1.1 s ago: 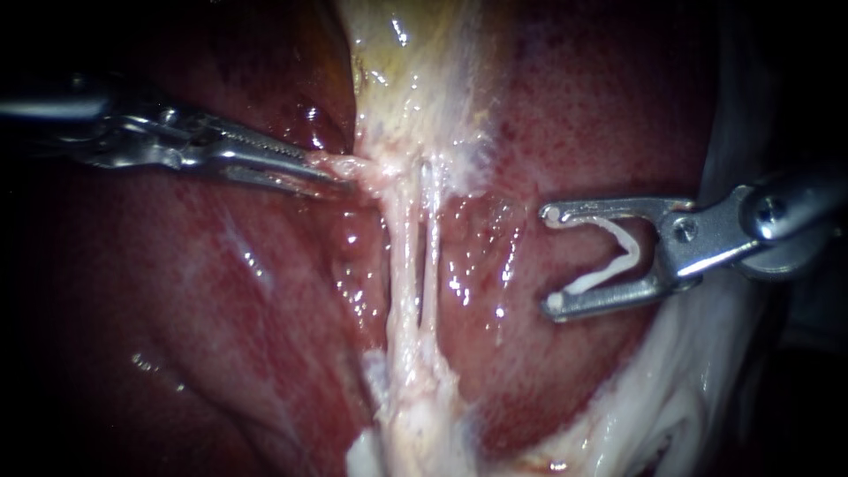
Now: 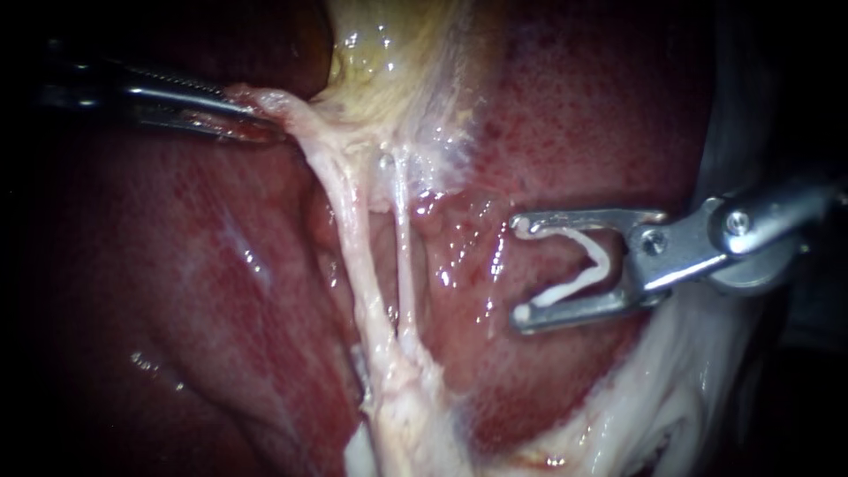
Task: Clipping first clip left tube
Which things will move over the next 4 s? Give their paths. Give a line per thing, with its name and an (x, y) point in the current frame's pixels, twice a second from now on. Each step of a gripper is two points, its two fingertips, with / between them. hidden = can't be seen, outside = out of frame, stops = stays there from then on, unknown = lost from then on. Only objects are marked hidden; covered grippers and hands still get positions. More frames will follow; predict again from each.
white surgical clip: (564, 269) (512, 289) (460, 309) (424, 329) (399, 349) (375, 370) (362, 371) (352, 375) (347, 370)
right gripper: (517, 225)/(517, 321) (469, 249)/(463, 336) (422, 273)/(410, 352) (386, 295)/(373, 372) (358, 317)/(347, 394) (330, 339)/(322, 417) (316, 347)/(307, 412) (304, 375)/(301, 399) (299, 364)/(298, 384)

